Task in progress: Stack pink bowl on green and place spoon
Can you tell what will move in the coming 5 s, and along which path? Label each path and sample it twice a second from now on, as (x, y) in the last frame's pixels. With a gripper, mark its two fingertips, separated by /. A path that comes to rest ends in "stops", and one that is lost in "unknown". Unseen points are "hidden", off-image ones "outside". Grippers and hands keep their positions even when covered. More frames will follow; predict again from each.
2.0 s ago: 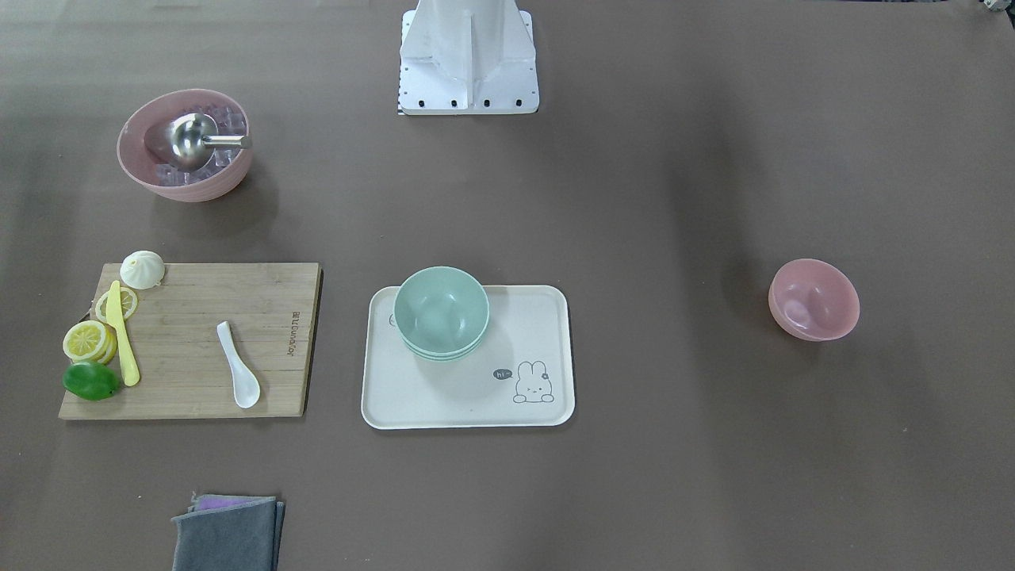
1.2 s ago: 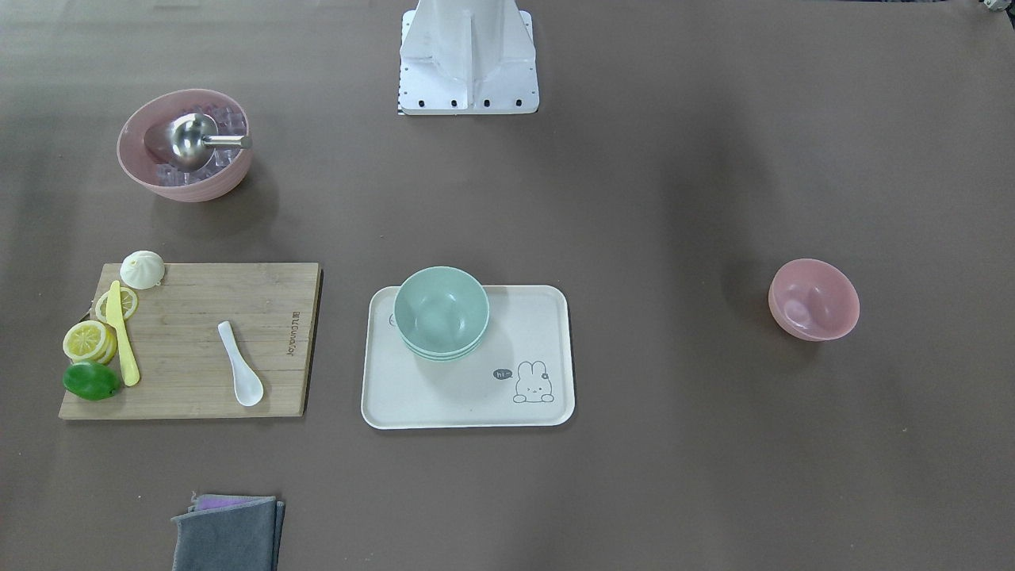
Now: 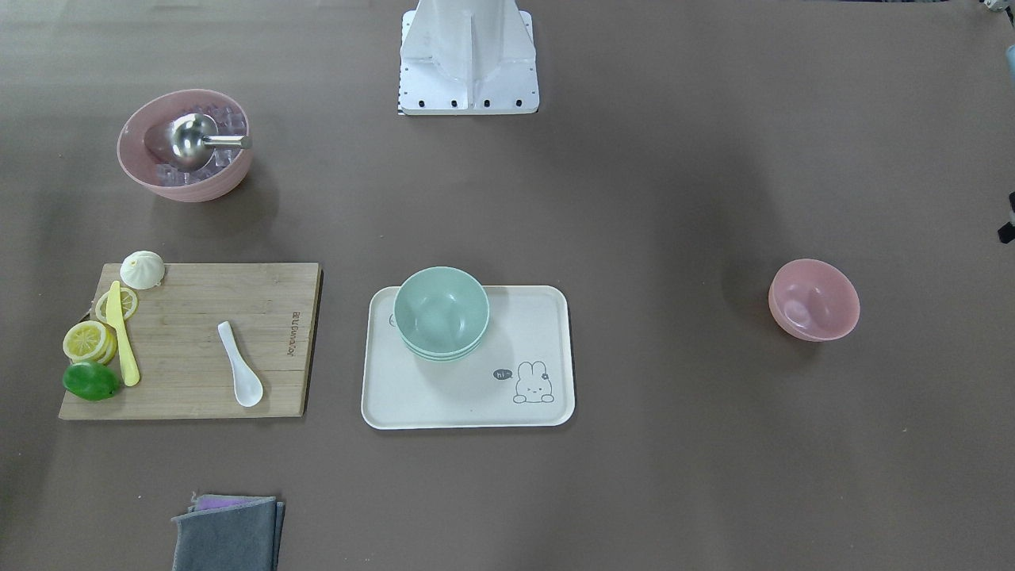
small pink bowl: (814, 300) (814, 300) (814, 300) (811, 301) (808, 303) (798, 303) (722, 289) (607, 268) (530, 273) (467, 288) (439, 299)
robot's left gripper: outside/(1007, 240) (970, 297)/(911, 281) (906, 319)/(852, 306) (873, 320)/(839, 311) (858, 318)/(841, 313) (845, 313)/(843, 313) (802, 308)/(800, 307) (669, 271)/(666, 271) (539, 247)/(537, 248) (495, 271)/(492, 271) (487, 289)/(485, 289)
robot's right gripper: outside (63, 288)/outside (84, 291)/(15, 304) stops

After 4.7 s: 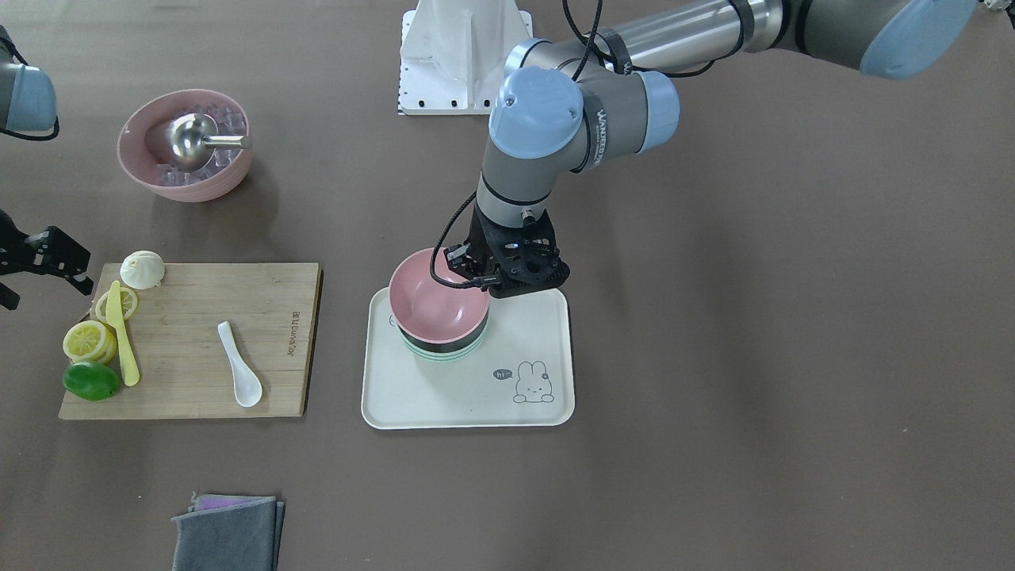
robot's left gripper: (489, 282)/(486, 282) (487, 290)/(485, 291) (485, 293)/(483, 294) (486, 296)/(480, 297) (519, 288)/(472, 289) (679, 274)/(621, 263) (900, 276)/(842, 252) outside/(957, 241) outside/(964, 239) stops
robot's right gripper: (88, 292)/(19, 305) (88, 292)/(20, 305) (89, 292)/(20, 305) (90, 293)/(21, 306) (96, 294)/(27, 307) (129, 299)/(61, 315) (196, 302)/(131, 322) (246, 315)/(185, 340) (247, 331)/(197, 352) (239, 338)/(207, 351) (238, 339)/(212, 350)

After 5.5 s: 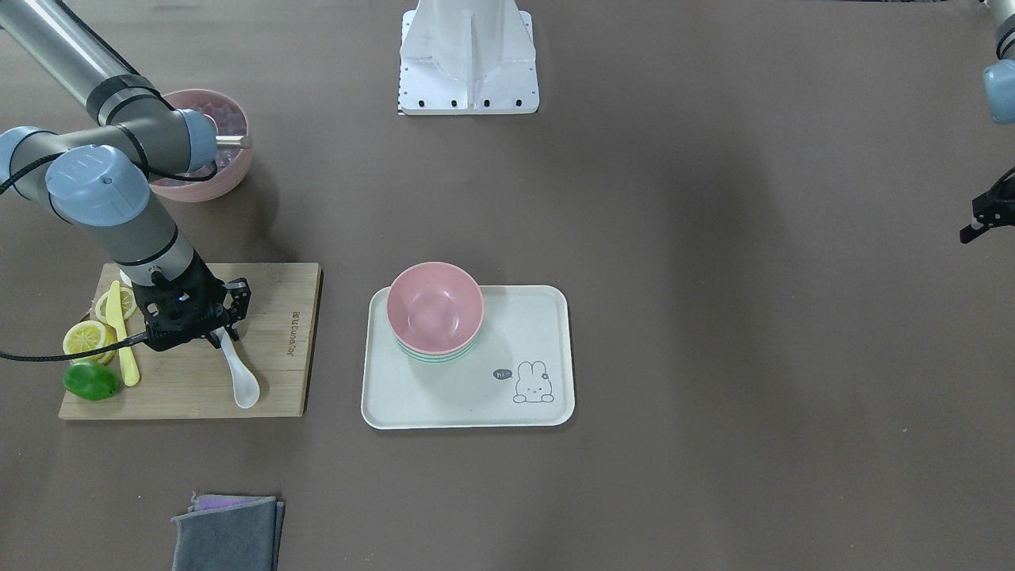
white soup spoon: (238, 370) (256, 364) (273, 359) (338, 337) (398, 315) (418, 307) (438, 298) stops
robot's left gripper: outside/(966, 240) outside/(966, 240) outside/(966, 239) outside/(965, 237) outside/(966, 236) outside/(966, 237) outside/(966, 237) outside/(1004, 222) outside outside outside
robot's right gripper: (236, 340)/(217, 348) (238, 342)/(226, 347) (253, 333)/(239, 338) (346, 294)/(332, 295) (433, 282)/(420, 280) (444, 272)/(432, 270) (458, 276)/(411, 270) (414, 310)/(346, 304) (314, 347)/(238, 347) (132, 369)/(48, 379) outside

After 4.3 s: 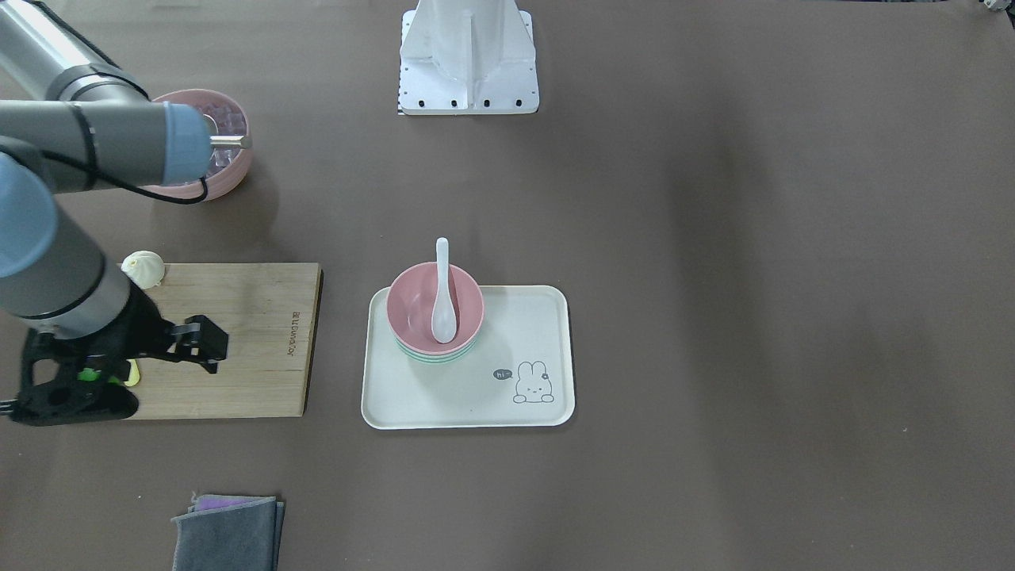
robot's right gripper: (212, 367)/(132, 373) outside outside outside stops

